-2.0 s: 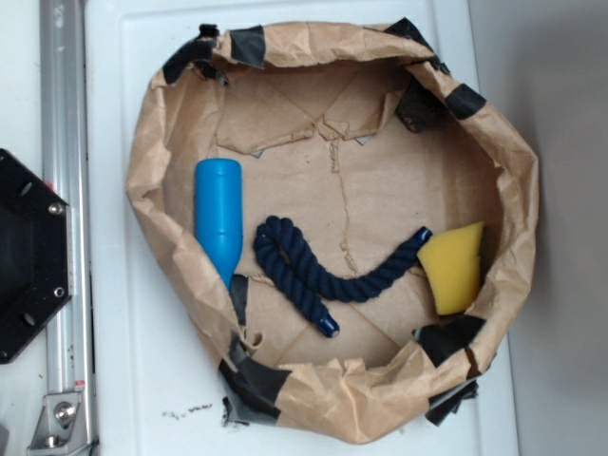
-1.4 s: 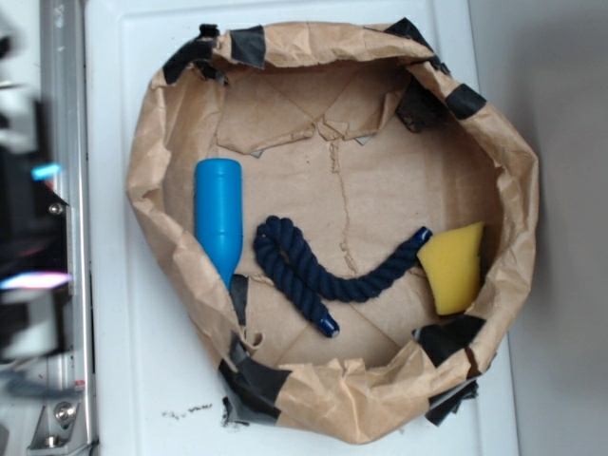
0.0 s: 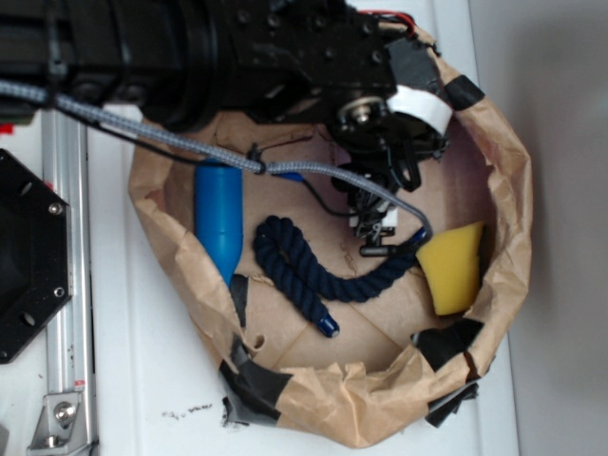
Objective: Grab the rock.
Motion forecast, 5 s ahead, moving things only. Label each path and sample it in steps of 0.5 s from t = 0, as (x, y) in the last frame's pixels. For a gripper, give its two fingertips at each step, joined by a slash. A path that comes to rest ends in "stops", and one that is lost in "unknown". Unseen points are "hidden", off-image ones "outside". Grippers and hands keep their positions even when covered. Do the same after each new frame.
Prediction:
black robot gripper: (376, 202)/(388, 90) (395, 184)/(399, 74) (414, 169)/(403, 62) (414, 163)/(406, 62) (413, 141)/(410, 81) (398, 134)/(396, 94) (382, 128)/(382, 106) (362, 146)/(365, 122) (375, 167)/(378, 108) (394, 176)/(400, 78) (397, 174)/(410, 65)

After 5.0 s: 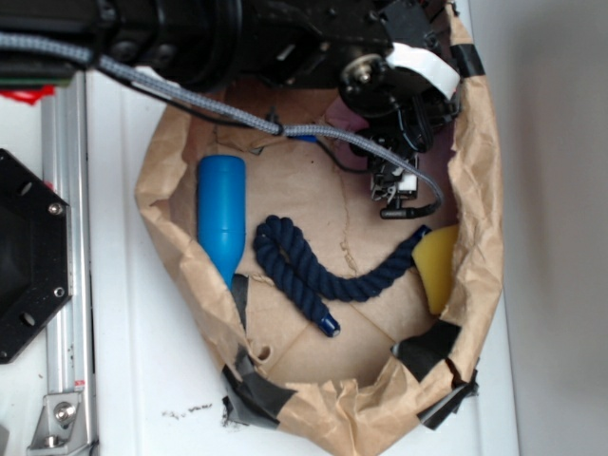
black robot gripper: (397, 174)/(410, 65) (396, 168)/(410, 61) (403, 167)/(408, 62) (406, 155)/(408, 76) (409, 143)/(409, 91) (393, 143)/(396, 102) (336, 180)/(339, 125) (343, 190)/(344, 112) (366, 191)/(361, 76) (398, 184)/(394, 73) (417, 175)/(405, 68)

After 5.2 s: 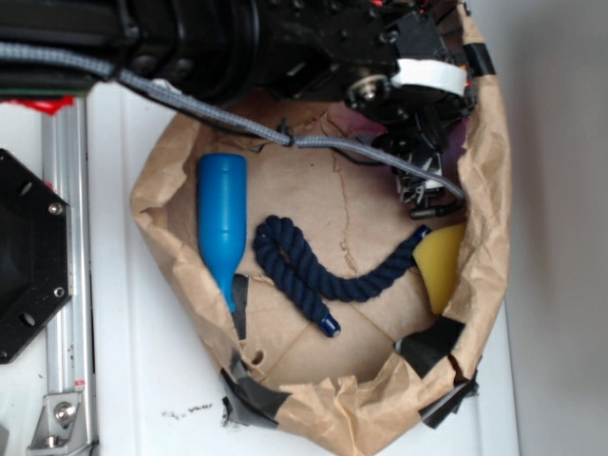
black robot gripper: (423, 171)/(407, 66) (428, 175)/(409, 69) (429, 165)/(412, 81) (402, 151)/(398, 108) (368, 164)/(371, 139) (353, 198)/(357, 152) (380, 207)/(381, 97) (395, 195)/(400, 86) (405, 186)/(415, 79) (407, 179)/(415, 84) (403, 163)/(412, 98)

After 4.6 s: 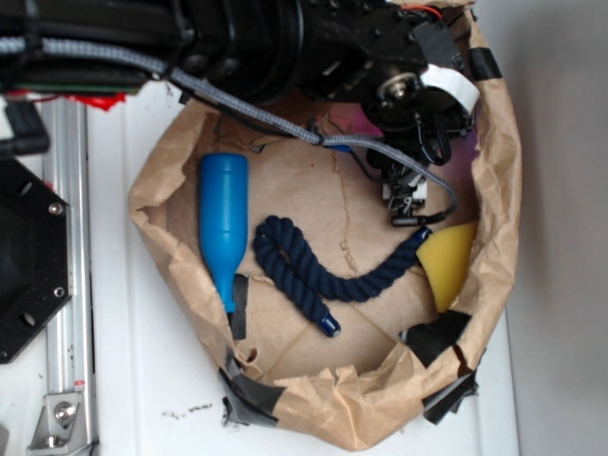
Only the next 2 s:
black robot gripper: (408, 178)/(415, 85) (402, 159)/(411, 101) (379, 165)/(388, 116) (351, 202)/(361, 147) (334, 224)/(346, 166)

